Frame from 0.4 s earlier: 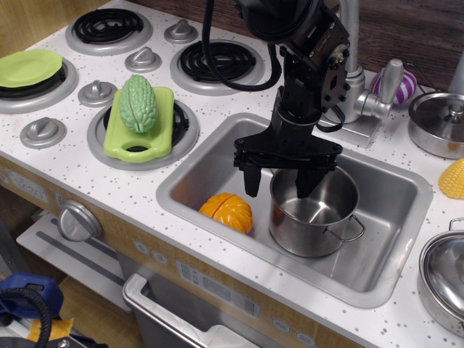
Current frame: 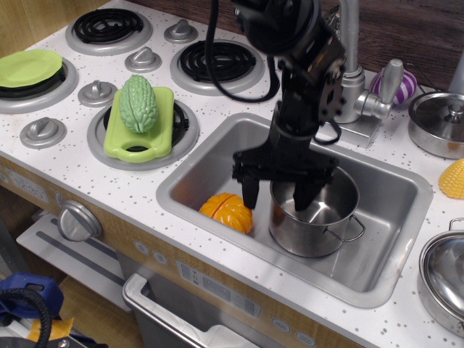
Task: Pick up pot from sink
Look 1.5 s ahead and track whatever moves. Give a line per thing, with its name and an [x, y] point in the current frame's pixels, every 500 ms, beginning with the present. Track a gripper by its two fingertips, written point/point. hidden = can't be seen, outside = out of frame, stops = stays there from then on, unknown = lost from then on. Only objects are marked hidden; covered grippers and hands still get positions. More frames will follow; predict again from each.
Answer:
steel pot with wire handles: [313, 210] [312, 212] [314, 218] [319, 218]
black robot gripper: [249, 208]/[300, 210] [258, 229]/[297, 228] [266, 228]/[285, 227] [272, 221]/[283, 220]

